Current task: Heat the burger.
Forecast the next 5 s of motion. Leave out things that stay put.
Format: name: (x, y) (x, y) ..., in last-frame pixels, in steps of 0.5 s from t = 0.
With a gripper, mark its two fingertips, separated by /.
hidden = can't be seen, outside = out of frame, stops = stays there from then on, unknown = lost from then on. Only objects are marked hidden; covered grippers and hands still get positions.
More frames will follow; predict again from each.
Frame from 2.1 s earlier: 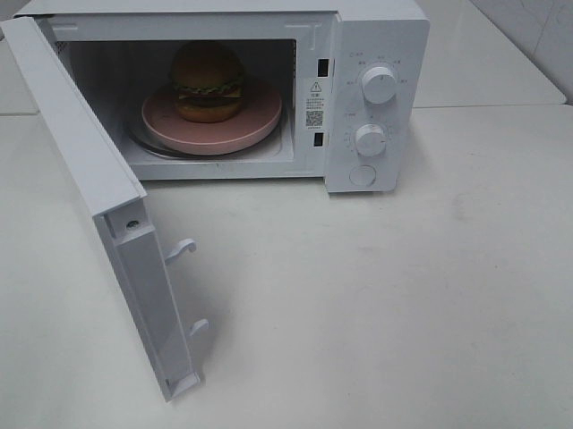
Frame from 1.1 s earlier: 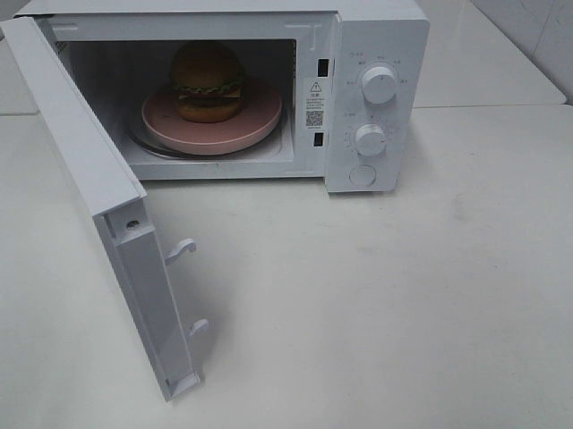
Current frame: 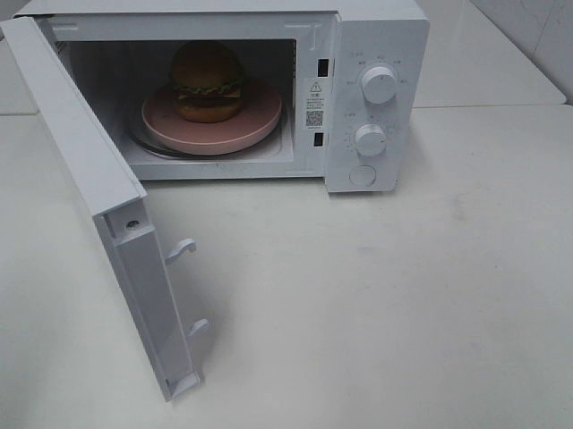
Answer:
white microwave door: (107, 206) (107, 206) (107, 206) (109, 205) (111, 204) (152, 170) (177, 135) (183, 115) (183, 108) stops
left gripper: outside outside outside outside (54, 154)/(58, 158) (101, 141)/(106, 145) (159, 122)/(166, 125) (213, 104)/(221, 106) (254, 97)/(262, 98) (264, 108)/(271, 110) (245, 137)/(252, 140)

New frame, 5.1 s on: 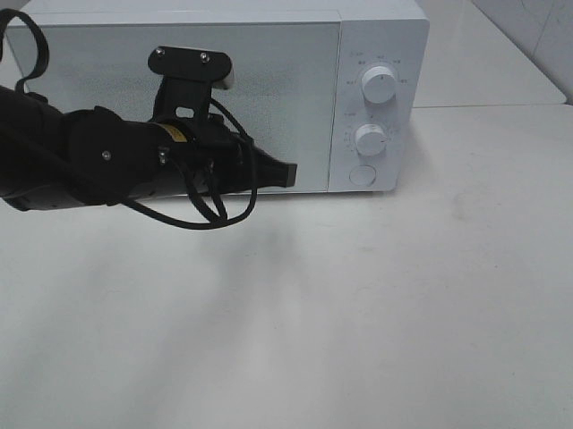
left gripper: (241, 143)/(248, 146) (251, 222)/(259, 226) (138, 263)/(143, 267) (37, 249)/(41, 254) outside outside outside outside outside outside outside

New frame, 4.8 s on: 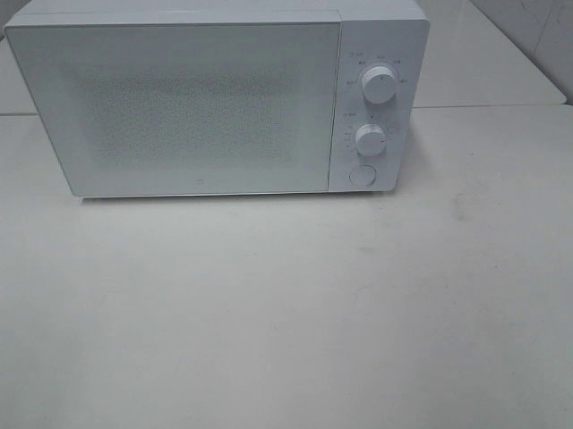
right gripper: outside outside outside (546, 86)/(551, 80) (494, 101)/(500, 97) (441, 117)/(448, 113) (408, 126)/(427, 122) (380, 133)/(413, 130) (351, 141)/(399, 138) (336, 139)/(399, 137) (335, 138)/(400, 136)

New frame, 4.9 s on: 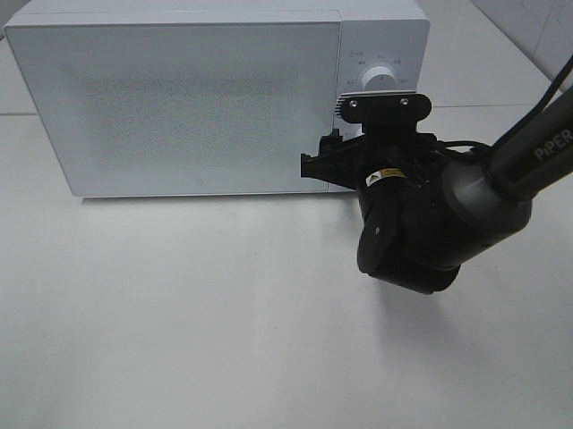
right gripper: (334, 139)/(399, 137) (342, 138)/(397, 136) (349, 138)/(391, 137) (354, 138)/(385, 139) (356, 135)/(384, 143) (358, 132)/(382, 147) (361, 128)/(379, 152) (368, 125)/(372, 155) (374, 126)/(366, 155) (378, 127)/(362, 153) (379, 127)/(361, 153)

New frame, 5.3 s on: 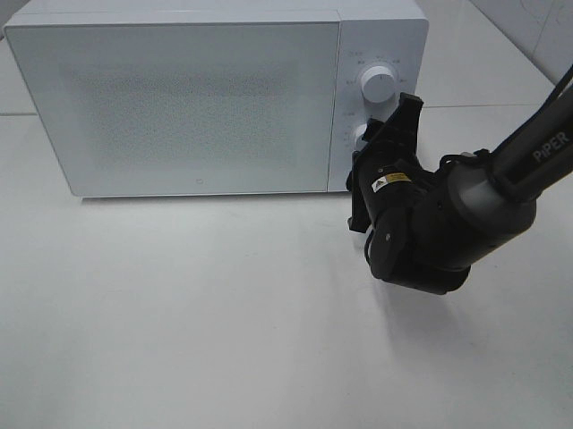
right gripper: (379, 127)/(361, 153) (365, 117)/(350, 185) (360, 112)/(361, 195) (337, 135)/(375, 186) (363, 209)/(382, 218) (423, 256)/(430, 253) outside outside outside outside outside

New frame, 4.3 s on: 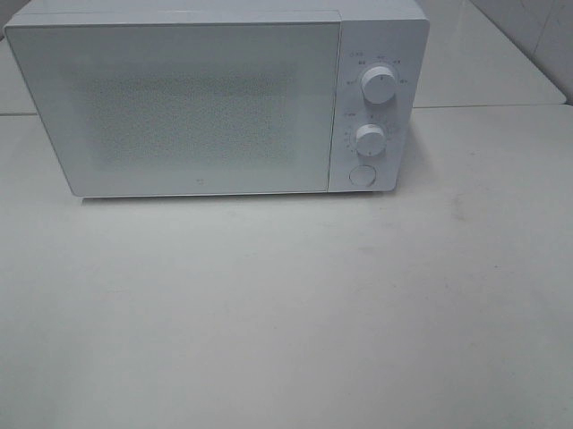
right gripper: outside outside outside outside outside (445, 126)/(450, 121) (397, 157)/(403, 153) (373, 185)/(381, 182) (353, 198)/(360, 195) (365, 195)/(369, 196) (376, 193)/(378, 198)

